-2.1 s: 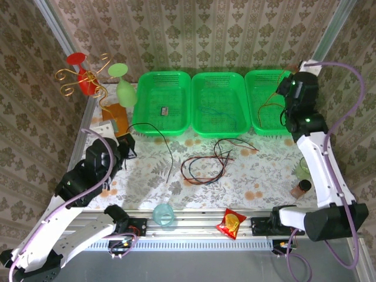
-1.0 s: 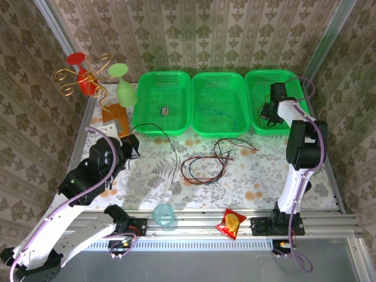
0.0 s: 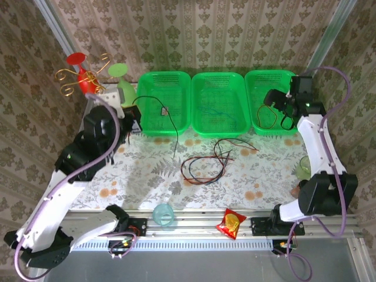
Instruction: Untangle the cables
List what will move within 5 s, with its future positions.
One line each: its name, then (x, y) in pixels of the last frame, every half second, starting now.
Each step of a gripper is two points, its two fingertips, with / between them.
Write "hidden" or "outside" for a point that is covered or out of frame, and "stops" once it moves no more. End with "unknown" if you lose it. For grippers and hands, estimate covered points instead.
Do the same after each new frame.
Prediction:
black cable: (155, 118) (151, 81) (163, 94) (171, 108) (170, 112) stops
black cable: (230, 147) (230, 147) (230, 147) (230, 147) (230, 147) (230, 147) (230, 147) (229, 147) (226, 147) (223, 147) (222, 143)
orange cable: (231, 148) (231, 148) (231, 148) (231, 148) (231, 148) (231, 148) (231, 148) (230, 148) (225, 148) (221, 148) (218, 145)
robot's left gripper: (134, 107)/(135, 107) (129, 67)/(130, 67) (142, 71)/(143, 71) (160, 107)/(161, 107) (164, 119)/(167, 120) (154, 96)/(170, 99) (174, 121)/(188, 124) (179, 141)/(193, 141) (180, 141)/(194, 140) stops
robot's right gripper: (271, 98)/(291, 107) (266, 114)/(285, 124) (263, 118)/(282, 128) (263, 121)/(283, 131) (258, 130)/(276, 140) (242, 143)/(260, 151) (232, 163)/(243, 167) (225, 167)/(230, 168) (223, 172)/(225, 172) (226, 165)/(227, 165) (230, 140)/(230, 139)

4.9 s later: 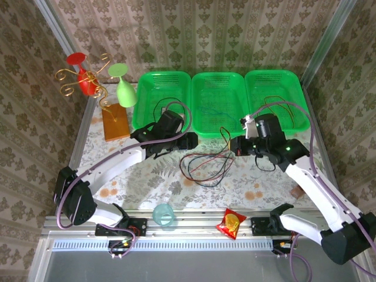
black cable: (221, 147) (224, 135) (225, 137) stops
orange cable: (217, 148) (218, 139) (220, 140) (223, 143) (220, 143) (219, 141) (218, 141) (218, 144) (217, 146) (217, 145) (218, 143)
robot's left gripper: (182, 141)/(195, 141) (188, 138)/(198, 138) (213, 138)/(222, 141) (219, 140)/(227, 143) (224, 137)/(229, 139) (221, 142)/(226, 144) (221, 142)/(226, 144) (221, 140)/(225, 141) (220, 140)/(225, 141) (220, 140)/(225, 142) (214, 144)/(219, 145)
robot's right gripper: (229, 145)/(230, 145) (232, 134)/(232, 134) (231, 134)/(232, 134) (232, 136)/(232, 136) (230, 137)/(230, 137) (231, 134)/(231, 134) (228, 135)/(229, 135) (228, 140)/(229, 140) (226, 140)/(227, 140) (228, 137)/(228, 137) (229, 135)/(230, 135)

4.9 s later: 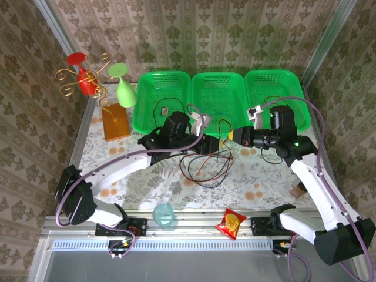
black cable: (225, 139) (225, 139) (225, 139) (224, 140) (223, 140) (222, 140) (222, 141) (221, 142) (219, 137) (216, 121) (214, 108)
orange cable: (219, 143) (218, 143) (218, 143) (217, 144) (217, 145) (216, 147) (215, 149) (214, 151) (213, 145) (212, 128) (211, 114)
robot's left gripper: (217, 143)/(222, 144) (207, 147)/(215, 150) (206, 150)/(211, 152) (207, 147)/(214, 151) (212, 146)/(219, 149) (220, 146)/(220, 146) (219, 143)/(219, 143) (219, 143)/(219, 143) (207, 138)/(214, 140) (199, 127)/(204, 126) (221, 121)/(224, 122)
robot's right gripper: (230, 135)/(230, 135) (229, 135)/(230, 136) (229, 136)/(229, 136) (228, 137)/(228, 137) (227, 137)/(227, 137) (227, 138)/(227, 138) (223, 137)/(228, 140) (220, 134)/(222, 136) (219, 129)/(219, 129) (222, 111)/(222, 111) (224, 96)/(224, 96)

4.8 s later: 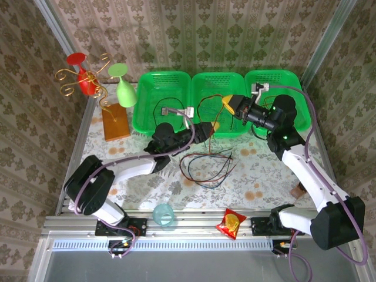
black cable: (214, 110) (215, 106) (216, 102) (212, 108) (206, 114) (186, 117) (160, 122) (125, 131) (149, 130) (152, 133) (154, 135)
orange cable: (211, 116) (212, 110) (213, 106) (220, 109) (229, 113) (242, 125) (256, 130) (287, 133) (291, 105) (283, 108) (274, 110)
robot's left gripper: (215, 125)/(218, 124) (225, 120)/(228, 122) (236, 117)/(239, 119) (231, 121)/(231, 121) (193, 129)/(193, 129) (143, 127)/(143, 127) (111, 133)/(111, 133) (105, 134)/(105, 134) (120, 132)/(120, 132) (133, 134)/(133, 134) (133, 136)/(133, 136)
robot's right gripper: (224, 99)/(224, 99) (224, 92)/(224, 93) (226, 90)/(226, 90) (230, 90)/(230, 90) (248, 97)/(248, 97) (260, 117)/(260, 117) (295, 122)/(295, 123) (318, 126)/(319, 126) (310, 85)/(310, 85) (290, 74)/(290, 74) (289, 98)/(290, 98)

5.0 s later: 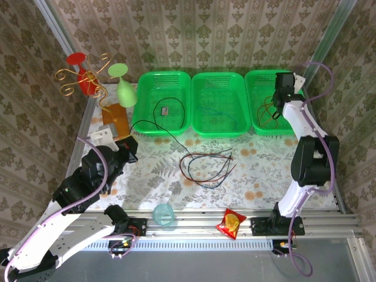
black cable: (154, 135) (154, 135) (152, 130) (150, 114) (159, 87) (152, 84) (170, 99) (169, 102) stops
robot's left gripper: (133, 136)/(133, 136) (134, 136)/(134, 136) (134, 133)/(134, 133) (131, 111)/(131, 111) (130, 73)/(130, 73) (145, 79)/(145, 79) (163, 112)/(163, 112) (159, 112)/(170, 112) (173, 107)/(187, 110) (196, 158)/(204, 163) (211, 171)/(217, 173)
robot's right gripper: (289, 97)/(290, 97) (282, 114)/(283, 115) (274, 125)/(277, 126) (279, 103)/(295, 113) (269, 98)/(289, 111) (267, 103)/(287, 115) (265, 116)/(285, 128) (257, 124)/(277, 135) (246, 155)/(264, 164) (243, 161)/(259, 171) (243, 159)/(259, 170)

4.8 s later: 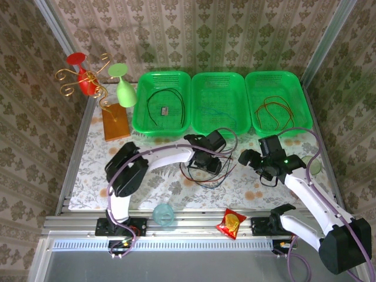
black cable: (204, 166) (204, 166) (204, 166) (204, 166) (204, 166) (205, 159) (208, 135) (208, 134) (209, 133) (204, 133) (190, 123)
red cable: (206, 167) (206, 167) (206, 167) (206, 167) (206, 167) (205, 164) (213, 153) (214, 153) (215, 153) (224, 154) (239, 145)
robot's left gripper: (210, 168)/(216, 170) (216, 168)/(222, 170) (220, 171)/(225, 172) (221, 171)/(223, 172) (218, 170)/(218, 170) (212, 152)/(212, 152) (210, 117)/(210, 117) (215, 113)/(215, 113) (212, 115)/(212, 115) (197, 113)/(197, 113) (155, 106)/(155, 106)
robot's right gripper: (243, 160)/(259, 170) (243, 160)/(259, 170) (246, 161)/(263, 171) (250, 164)/(266, 175) (250, 164)/(267, 175) (248, 163)/(265, 174) (241, 151)/(252, 165) (236, 131)/(239, 150) (217, 140)/(218, 153) (227, 146)/(227, 147) (258, 136)/(258, 136)

